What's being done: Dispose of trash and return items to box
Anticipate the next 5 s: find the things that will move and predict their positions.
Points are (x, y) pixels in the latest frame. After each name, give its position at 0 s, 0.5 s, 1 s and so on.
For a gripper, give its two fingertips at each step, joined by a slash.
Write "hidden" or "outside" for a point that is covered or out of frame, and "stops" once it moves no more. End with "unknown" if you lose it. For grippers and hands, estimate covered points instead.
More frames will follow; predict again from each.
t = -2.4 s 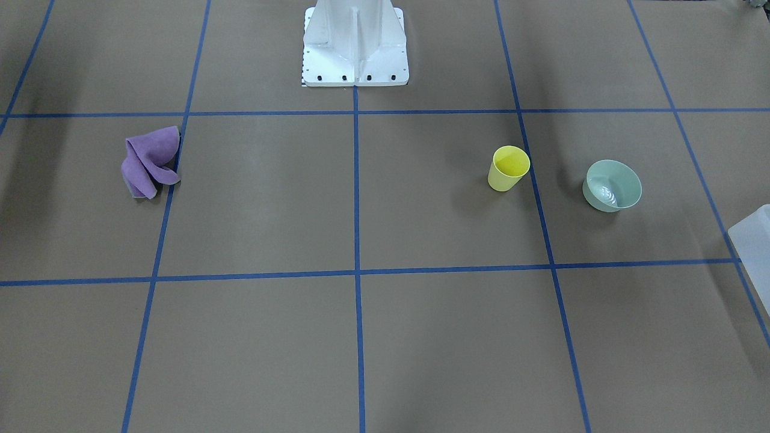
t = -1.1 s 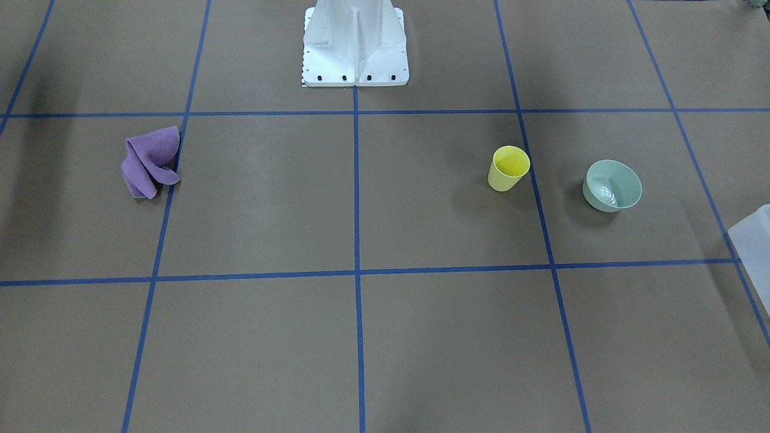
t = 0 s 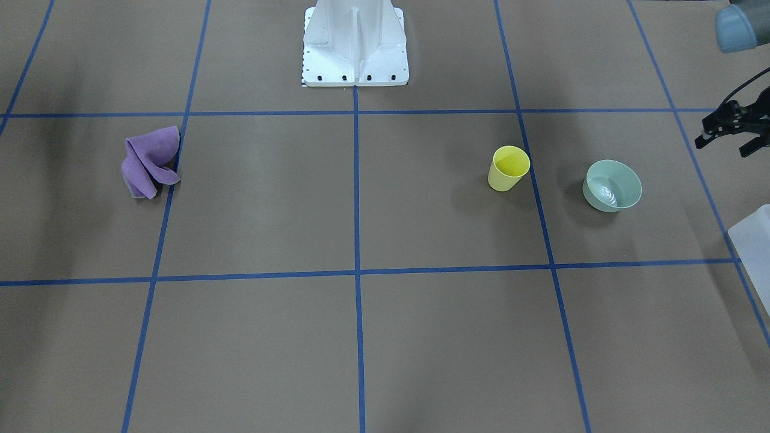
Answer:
pale green bowl: (612, 186) (612, 186) (610, 186) (607, 186) (627, 187) (702, 191) hidden hidden hidden hidden hidden
robot's left gripper: (737, 155)/(696, 147) (689, 200)/(651, 195) (650, 201)/(615, 194) (631, 197)/(613, 193) (637, 191)/(636, 191) (716, 192)/(715, 192) outside outside outside outside outside

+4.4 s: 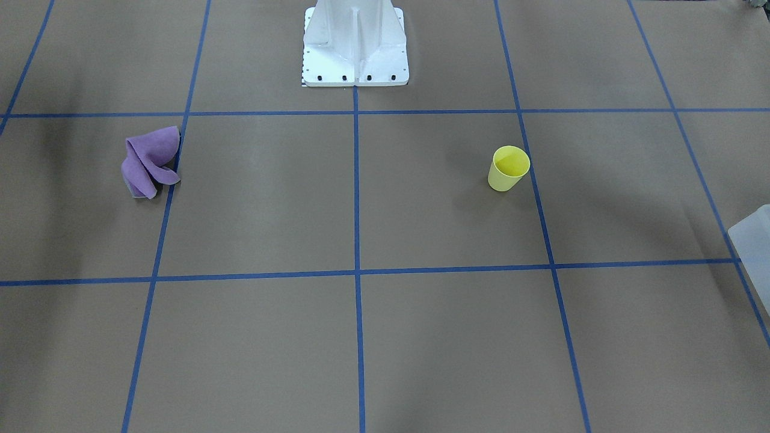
yellow cup: (508, 168) (508, 168) (508, 168) (508, 168) (508, 168) (508, 166) (508, 163) (508, 160) (564, 170) (611, 179) hidden
robot's left gripper: outside outside outside outside (655, 171)/(611, 157) (573, 174)/(533, 159) (549, 186)/(518, 173) (523, 175)/(522, 174) (560, 170)/(559, 169) (703, 199)/(702, 199) outside

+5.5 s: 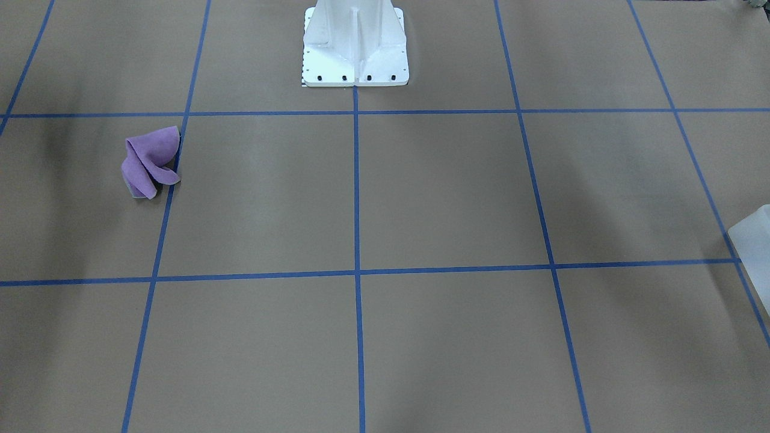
robot's right gripper: (1, 167)/outside (4, 167)/outside (4, 167)/outside (5, 168)/outside (34, 171)/outside (128, 162)/(79, 165) (164, 152)/(118, 155) (158, 150)/(127, 151) (138, 149)/(136, 149) (46, 138)/(44, 138) outside

